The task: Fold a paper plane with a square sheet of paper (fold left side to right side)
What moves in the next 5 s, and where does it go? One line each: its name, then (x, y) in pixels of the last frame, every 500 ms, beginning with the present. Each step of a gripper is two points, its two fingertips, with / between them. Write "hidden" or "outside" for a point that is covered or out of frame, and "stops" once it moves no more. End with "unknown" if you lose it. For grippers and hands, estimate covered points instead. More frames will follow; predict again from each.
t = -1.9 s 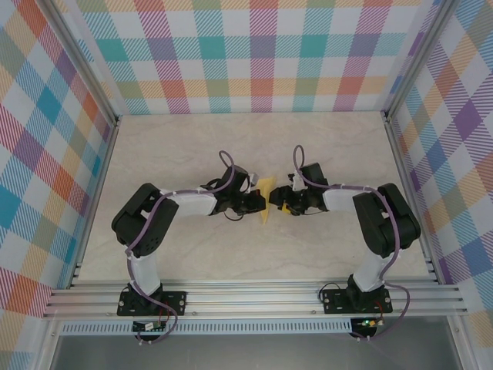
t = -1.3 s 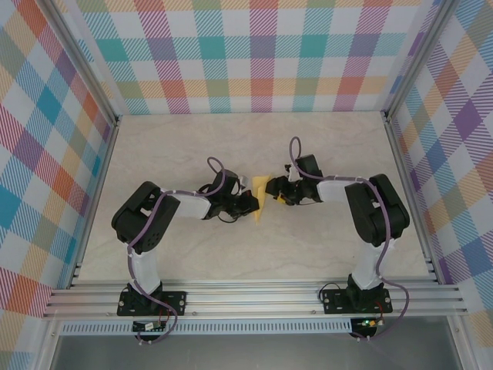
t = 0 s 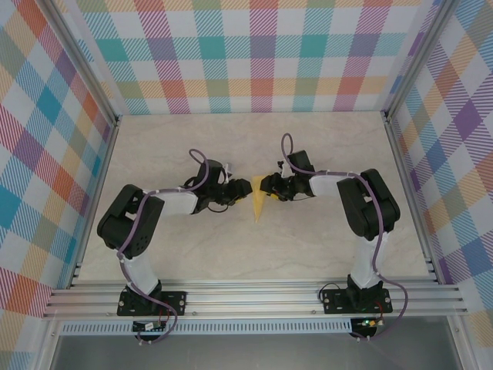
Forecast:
robot's left gripper: (246, 194)/(252, 190) (252, 190)/(256, 187) (256, 189)/(256, 188) (254, 191)/(254, 191) (254, 192)/(254, 192) (254, 192)/(254, 192) (254, 192)/(254, 192) (253, 192)/(253, 192) (253, 192)/(254, 192) (249, 196)/(251, 195) (266, 206)/(268, 205)
robot's right gripper: (259, 190)/(266, 194) (259, 190)/(266, 194) (259, 190)/(266, 194) (259, 190)/(267, 194) (259, 190)/(267, 194) (260, 181)/(265, 184) (256, 184)/(261, 187) (257, 186)/(263, 189) stops

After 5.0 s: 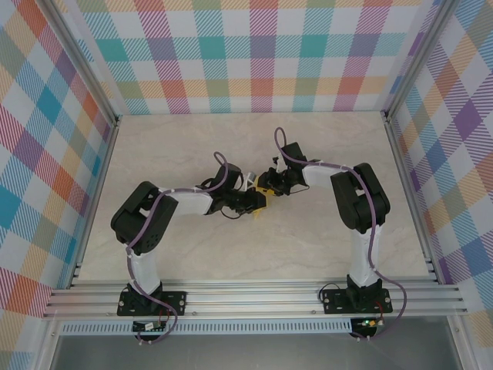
robot's left gripper: (266, 206)/(268, 205) (262, 211)/(264, 211) (261, 213)/(262, 213) (261, 213)/(261, 213) (260, 213)/(260, 213) (260, 213)/(260, 213) (260, 213)/(260, 213) (260, 212)/(260, 212) (260, 212)/(260, 212) (260, 213)/(260, 213) (255, 220)/(255, 220)
robot's right gripper: (258, 188)/(263, 191) (258, 188)/(263, 191) (258, 188)/(263, 191) (262, 187)/(265, 188) (258, 200)/(260, 201) (259, 194)/(261, 195) (266, 182)/(268, 183) (270, 171)/(273, 172) (273, 167)/(276, 168) (259, 185)/(262, 186) (260, 185)/(263, 187)

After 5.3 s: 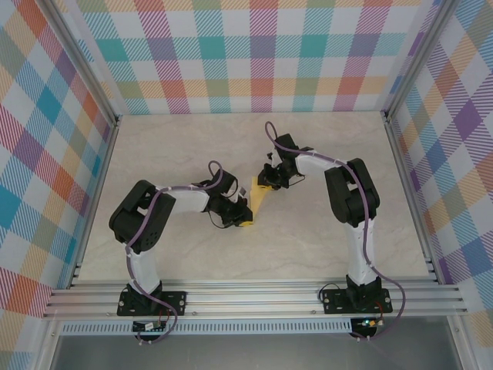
yellow folded paper: (260, 193) (259, 193) (259, 192) (259, 193) (264, 197) (270, 201) (270, 201) (270, 201) (271, 200) (277, 184) (278, 175)
robot's left gripper: (253, 223)/(253, 223) (248, 228)/(248, 228) (230, 204)/(235, 202) (213, 197)/(222, 195) (211, 198)/(220, 195) (209, 198)/(221, 195) (207, 196)/(220, 193) (206, 195)/(220, 192) (205, 195)/(220, 191) (201, 194)/(219, 190) (199, 195)/(218, 191)
robot's right gripper: (260, 185)/(263, 186) (259, 182)/(263, 184) (258, 167)/(271, 170) (259, 196)/(262, 196) (281, 202)/(284, 202) (287, 193)/(297, 194) (258, 211)/(275, 206) (259, 213)/(275, 207) (268, 209)/(273, 207) (282, 194)/(282, 194) (275, 178)/(276, 178)

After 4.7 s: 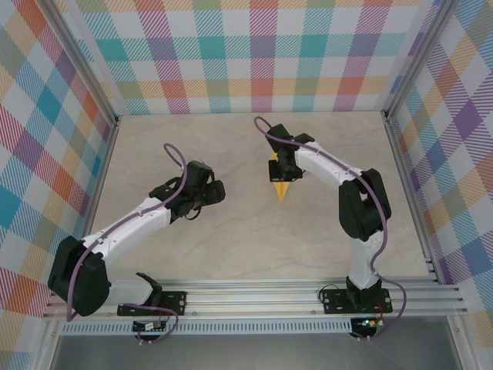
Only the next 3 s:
robot's left gripper: (200, 194)/(218, 190) (199, 195)/(218, 191) (199, 195)/(218, 191) (176, 179)/(200, 174) (136, 184)/(163, 176) (141, 190)/(167, 183) (152, 188)/(178, 183)
robot's right gripper: (280, 179)/(280, 179) (274, 181)/(278, 181) (271, 182)/(281, 180) (292, 162)/(321, 160) (338, 184)/(366, 191) (326, 178)/(352, 180) (324, 179)/(349, 178)

